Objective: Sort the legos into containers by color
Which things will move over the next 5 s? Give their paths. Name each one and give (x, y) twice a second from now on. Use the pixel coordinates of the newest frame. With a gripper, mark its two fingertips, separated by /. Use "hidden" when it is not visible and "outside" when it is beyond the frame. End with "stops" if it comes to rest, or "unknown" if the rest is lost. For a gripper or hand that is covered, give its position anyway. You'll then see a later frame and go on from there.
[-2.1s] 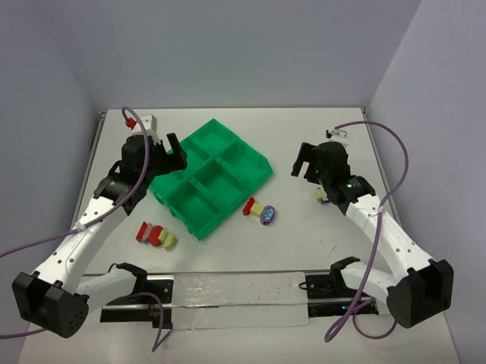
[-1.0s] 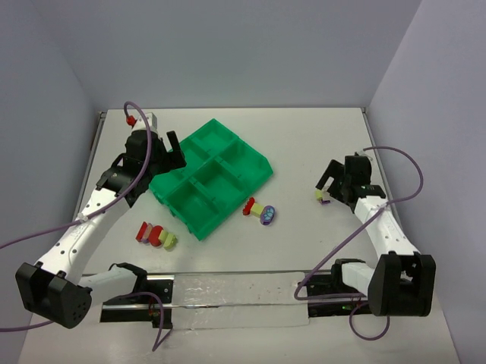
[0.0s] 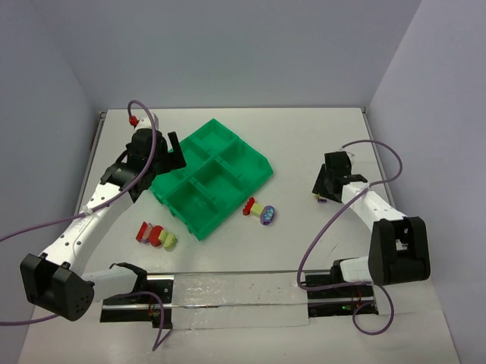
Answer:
white lego brick: hidden hidden (286, 162) (272, 164) (258, 165) (252, 167) (249, 169) (247, 169) (256, 164) (266, 159) (259, 159)
lime green lego brick: (320, 196) (319, 193) (294, 175) (264, 164) (250, 166) (245, 168) (242, 170) (239, 171) (239, 169) (230, 162) (221, 154)
purple lego with orange print: (322, 199) (320, 196) (293, 177) (260, 166) (245, 167) (238, 170) (235, 172) (233, 173) (232, 171) (224, 165) (215, 158)
robot's left gripper: (155, 163)/(181, 156) (155, 163)/(181, 156) (166, 162)/(192, 156) (206, 160)/(219, 159) (221, 165)/(227, 167) (226, 165)/(229, 167) (232, 170)/(234, 173) (233, 170)/(234, 171) (232, 168)/(233, 169) (226, 165)/(228, 165) (210, 150)/(212, 150)
robot's right gripper: (318, 191)/(330, 196) (320, 190)/(328, 192) (298, 172)/(306, 174) (272, 166)/(274, 167) (258, 165)/(258, 166) (253, 169)/(252, 169) (249, 171)/(249, 171) (247, 171)/(247, 171) (258, 165)/(257, 165) (268, 161)/(270, 162) (255, 166)/(262, 167)

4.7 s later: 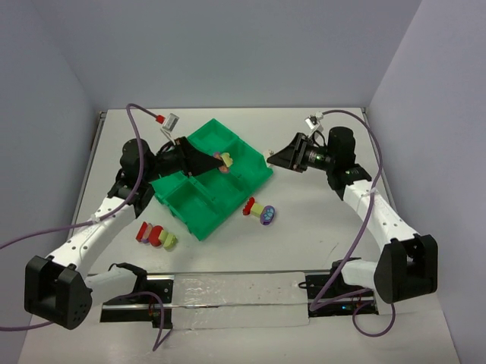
white lego brick: (269, 158) (254, 160) (248, 168) (248, 173) stops
lime green lego brick: (226, 159) (218, 152) (215, 150) (215, 156) (215, 162) (214, 163) hidden (216, 164) (231, 167) (252, 172) (250, 170)
purple lego with orange print: (221, 163) (212, 155) (209, 154) (209, 159) (209, 165) (208, 166) (209, 165) (209, 165) (209, 163) (208, 161) (206, 155)
robot's left gripper: (219, 160)/(222, 161) (207, 148)/(211, 148) (207, 152)/(210, 151) (207, 157)/(210, 157) (207, 167)/(211, 165) (206, 167)/(209, 165) (207, 164)/(211, 162) (207, 162)/(211, 160) (207, 164)/(210, 162) (205, 160)/(209, 158) (204, 155)/(208, 152)
robot's right gripper: (268, 159)/(271, 161) (251, 166)/(257, 167) (242, 160)/(256, 162) (245, 158)/(261, 161) (242, 165)/(256, 166) (217, 164)/(230, 162) (210, 161)/(218, 160) (212, 159)/(219, 158) (221, 165)/(221, 165) (224, 165)/(224, 165) (241, 154)/(257, 155)

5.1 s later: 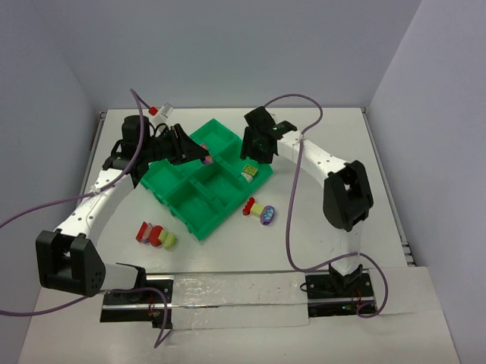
lime green lego brick: (250, 170) (250, 170) (250, 170) (250, 171) (249, 171) (249, 171) hidden (227, 166) (223, 174) (219, 183) (220, 188)
purple lego with orange print: (206, 155) (206, 155) (205, 155) (205, 156) (205, 156) (204, 156) (203, 156) (197, 154) (187, 154) (175, 157) (170, 170)
robot's left gripper: (203, 154)/(208, 152) (203, 154)/(207, 152) (202, 154)/(207, 152) (202, 156)/(207, 153) (202, 156)/(207, 153) (201, 155)/(206, 153) (200, 156)/(206, 154) (195, 154)/(201, 152) (186, 152)/(191, 149) (172, 156)/(177, 152) (166, 169)/(172, 165)
robot's right gripper: (244, 159)/(259, 162) (242, 158)/(258, 166) (243, 160)/(259, 169) (242, 167)/(258, 174) (243, 167)/(257, 174) (245, 167)/(256, 172) (245, 158)/(256, 163) (238, 155)/(251, 160) (214, 176)/(227, 177) (214, 182)/(227, 182) (213, 181)/(229, 182)

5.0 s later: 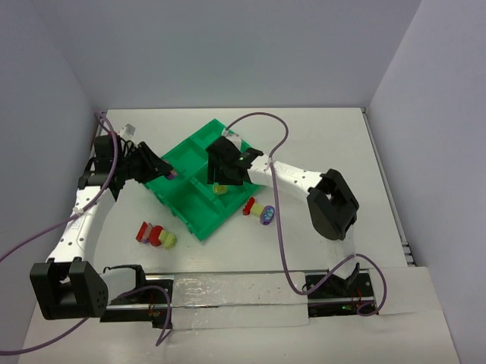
purple lego with orange print: (169, 171) (165, 180) (183, 199) (194, 204) stops
red lego piece: (248, 206) (248, 206) (248, 206) (248, 206) (248, 206) (248, 206) (248, 206) (249, 206) (249, 206) (249, 198) (247, 188)
purple lego with blue flower print: (267, 215) (267, 215) (267, 215) (267, 215) (267, 215) (267, 215) (267, 215) (268, 216) (268, 216) (268, 209) (264, 203)
robot's left gripper: (165, 171)/(171, 167) (161, 180)/(168, 176) (182, 203)/(189, 199) (178, 205)/(199, 194) (175, 154)/(198, 145) (170, 161)/(193, 152) (167, 162)/(190, 153) (166, 162)/(189, 152) (165, 162)/(188, 152) (172, 163)/(194, 154) (207, 180)/(224, 172)
robot's right gripper: (212, 181)/(229, 181) (213, 166)/(234, 167) (261, 146)/(282, 151) (259, 172)/(280, 174) (249, 214)/(266, 201) (246, 212)/(256, 197) (250, 211)/(258, 199) (254, 214)/(262, 203) (256, 216)/(263, 206) (256, 203)/(261, 195) (255, 195)/(260, 188)

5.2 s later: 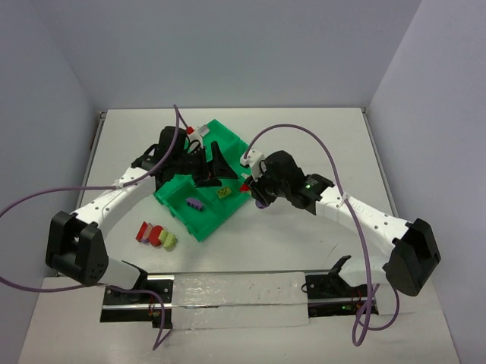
red lego piece: (246, 184) (245, 184) (245, 184) (239, 179) (226, 172) (182, 161) (154, 171) (159, 179) (163, 187) (163, 187) hidden
lime green curved lego: hidden hidden hidden hidden (252, 198) hidden hidden hidden hidden hidden (261, 165)
purple lego with blue flower print: (263, 200) (262, 199) (261, 199) (261, 203) (263, 207) (267, 205) (268, 203) (269, 200) (270, 197) (264, 187) (262, 178)
robot's left gripper: (222, 183)/(237, 176) (237, 190)/(249, 183) (244, 189)/(248, 186) (240, 189)/(244, 186) (229, 179)/(234, 176) (177, 167)/(184, 162) (151, 176)/(158, 171) (152, 178)/(159, 173) (146, 174)/(164, 162) (202, 159)/(220, 155) (234, 180)/(249, 177)
robot's right gripper: (253, 195)/(259, 188) (251, 194)/(257, 187) (251, 195)/(256, 187) (248, 196)/(254, 189) (253, 201)/(259, 194) (259, 197)/(266, 191) (261, 195)/(268, 189) (263, 190)/(271, 185) (262, 187)/(270, 183) (257, 173)/(265, 172) (258, 165)/(267, 167)

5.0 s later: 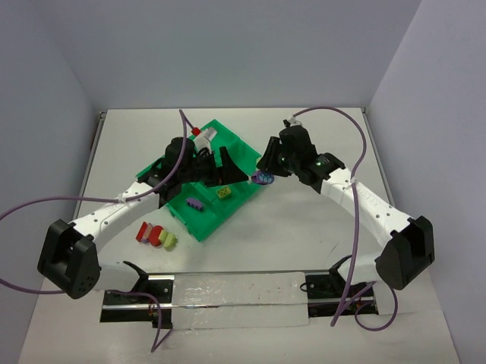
lime green curved lego: (261, 165) (255, 166) (257, 164) (271, 162) (276, 160) (275, 161) (270, 164) (252, 171) (246, 178) (244, 180) (244, 181)
purple lego with blue flower print: (262, 177) (257, 180) (256, 179) (252, 180) (218, 183) (196, 192) (196, 208) (195, 215) stops
robot's left gripper: (233, 179)/(248, 177) (242, 181)/(256, 179) (250, 176)/(258, 175) (250, 178)/(255, 177) (204, 174)/(211, 173) (184, 194)/(193, 192) (175, 191)/(199, 185) (209, 174)/(228, 168) (224, 175)/(240, 166) (231, 178)/(245, 168) (242, 181)/(251, 174)
robot's right gripper: (259, 165)/(267, 167) (253, 167)/(261, 170) (253, 166)/(261, 169) (270, 157)/(277, 161) (275, 157)/(282, 160) (276, 157)/(284, 160) (276, 158)/(284, 162) (251, 174)/(259, 173) (247, 180)/(254, 177) (243, 183)/(250, 180) (244, 184)/(251, 180)

